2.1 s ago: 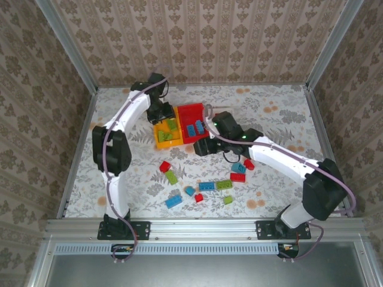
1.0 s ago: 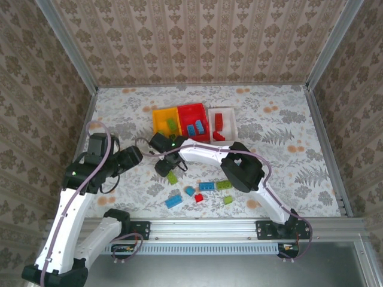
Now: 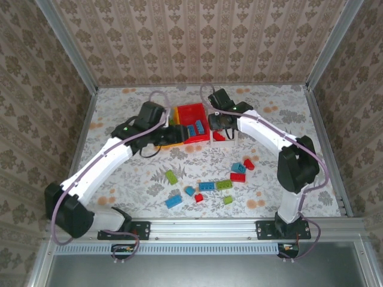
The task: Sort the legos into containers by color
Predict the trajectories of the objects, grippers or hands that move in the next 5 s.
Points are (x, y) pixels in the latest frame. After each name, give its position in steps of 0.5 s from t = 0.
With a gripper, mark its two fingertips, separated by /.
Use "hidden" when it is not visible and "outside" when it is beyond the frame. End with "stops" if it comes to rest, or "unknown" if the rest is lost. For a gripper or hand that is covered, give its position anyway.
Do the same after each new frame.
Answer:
long blue brick: (174, 202) (174, 202) (174, 202) (174, 202) (174, 202) (174, 202) (174, 202) (174, 202) (173, 196) (184, 129) (188, 124)
robot's left gripper: (175, 138)/(186, 135) (189, 134)/(200, 133) (187, 134)/(198, 133) (185, 135)/(196, 134) (171, 152)/(183, 150) (166, 188)/(179, 185) (165, 198)/(178, 205) (169, 198)/(178, 204) (170, 193)/(175, 197) (182, 127)/(188, 127) (185, 120)/(191, 119)
robot's right gripper: (213, 124)/(222, 122) (219, 129)/(229, 128) (217, 128)/(228, 128) (219, 127)/(228, 127) (217, 130)/(224, 129) (200, 173)/(207, 168) (205, 178)/(214, 170) (212, 178)/(221, 173) (213, 172)/(222, 168) (217, 129)/(227, 129) (220, 116)/(230, 118)

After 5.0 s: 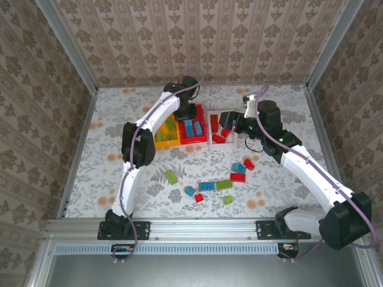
red rounded brick: (249, 164) (249, 164) (249, 164) (249, 163) (247, 159) (246, 155) hidden (223, 120) (221, 125) hidden (221, 125)
robot's left gripper: (185, 120)/(191, 119) (186, 121)/(195, 120) (187, 114)/(197, 112) (191, 133)/(200, 133) (192, 146)/(201, 147) (195, 144)/(204, 146) (199, 123)/(208, 124) (200, 122)/(209, 123) (188, 143)/(197, 144) (164, 175)/(176, 170) (165, 181)/(173, 177)
robot's right gripper: (220, 116)/(230, 118) (220, 116)/(231, 118) (226, 126)/(237, 129) (241, 154)/(255, 157) (245, 163)/(257, 165) (249, 163)/(255, 164) (230, 130)/(234, 130) (220, 117)/(226, 118) (218, 116)/(226, 117) (196, 149)/(206, 146) (197, 157)/(205, 155)

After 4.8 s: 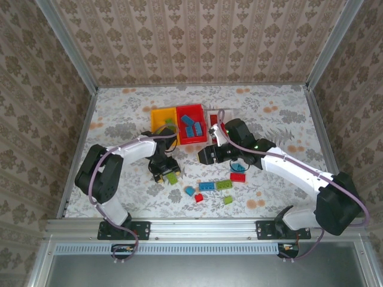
long green brick: (171, 177) (170, 176) (165, 132) (164, 125) (164, 130) stops
robot's left gripper: (163, 180)/(175, 175) (167, 176)/(172, 175) (163, 124)/(168, 123) (160, 124)/(165, 123) (159, 126)/(167, 125) (167, 123)/(177, 123) (151, 156)/(162, 155) (128, 176)/(139, 174) (122, 180)/(133, 178) (128, 173)/(138, 170) (155, 142)/(165, 140)
robot's right gripper: (198, 157)/(207, 155) (197, 158)/(205, 155) (191, 132)/(200, 131) (190, 124)/(198, 124) (194, 131)/(204, 130) (222, 151)/(235, 152) (192, 190)/(201, 181) (184, 195)/(192, 186) (187, 195)/(194, 186) (189, 184)/(193, 180) (190, 119)/(196, 118)

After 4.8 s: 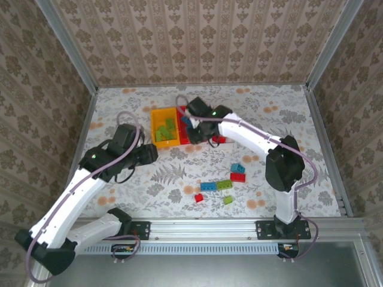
robot's left gripper: (144, 154)/(154, 152) (169, 128)/(178, 127) (174, 128)/(184, 127) (180, 151)/(189, 155) (181, 176)/(190, 182) (184, 177)/(193, 183) (191, 192)/(199, 202) (197, 195)/(202, 202) (199, 176)/(203, 179) (216, 133)/(220, 135) (217, 132)/(226, 135)
robot's right gripper: (193, 140)/(198, 138) (188, 115)/(194, 114) (188, 110)/(197, 109) (188, 105)/(197, 103) (195, 113)/(205, 110) (216, 140)/(228, 136) (226, 172)/(240, 167) (226, 172)/(239, 166) (230, 165)/(244, 160) (241, 145)/(258, 146) (241, 144)/(258, 145)

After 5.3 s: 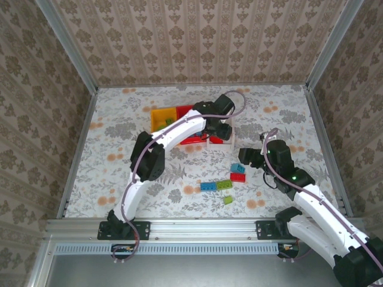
long green brick: (224, 185) (224, 185) (224, 185) (224, 185) hidden hidden hidden hidden (160, 124) (162, 126) (163, 127)
small green brick: (228, 200) (228, 200) (228, 200) (228, 200) (228, 200) (233, 202) stops
robot's left gripper: (215, 133)/(225, 136) (198, 140)/(209, 143) (184, 169)/(194, 174) (205, 187)/(213, 199) (217, 182)/(224, 195) (218, 181)/(225, 192) (219, 178)/(222, 183) (182, 138)/(188, 141) (158, 121)/(164, 121) (157, 122)/(167, 122) (160, 121)/(172, 119)
robot's right gripper: (242, 150)/(258, 151) (229, 180)/(244, 176) (226, 187)/(242, 183) (244, 174)/(259, 178) (246, 173)/(261, 180) (246, 175)/(260, 181) (242, 174)/(256, 180) (218, 163)/(231, 164) (192, 147)/(205, 143) (202, 137)/(215, 136) (223, 148)/(238, 148)

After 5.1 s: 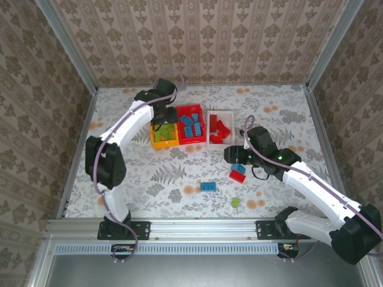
small red brick: (221, 135) (221, 135) (221, 135) (221, 135) (221, 135) (221, 135) (221, 135) (224, 139) stops
long red brick: (238, 176) (238, 177) (238, 177) (236, 178) (231, 181) (230, 179) hidden hidden (221, 123) stops
robot's left gripper: (159, 121)/(172, 120) (174, 146)/(187, 146) (177, 148)/(189, 149) (178, 149)/(190, 151) (177, 156)/(189, 157) (174, 160)/(184, 157) (189, 134)/(199, 132) (205, 140)/(216, 142) (223, 166)/(232, 176) (233, 193)/(240, 207) (227, 195)/(239, 207)
robot's right gripper: (226, 153)/(242, 153) (231, 176)/(248, 175) (232, 180)/(248, 178) (227, 178)/(241, 176) (228, 183)/(235, 182) (226, 178)/(232, 177) (224, 134)/(231, 134) (218, 122)/(228, 123) (236, 119)/(248, 121) (260, 131)/(274, 136) (261, 132)/(276, 138)

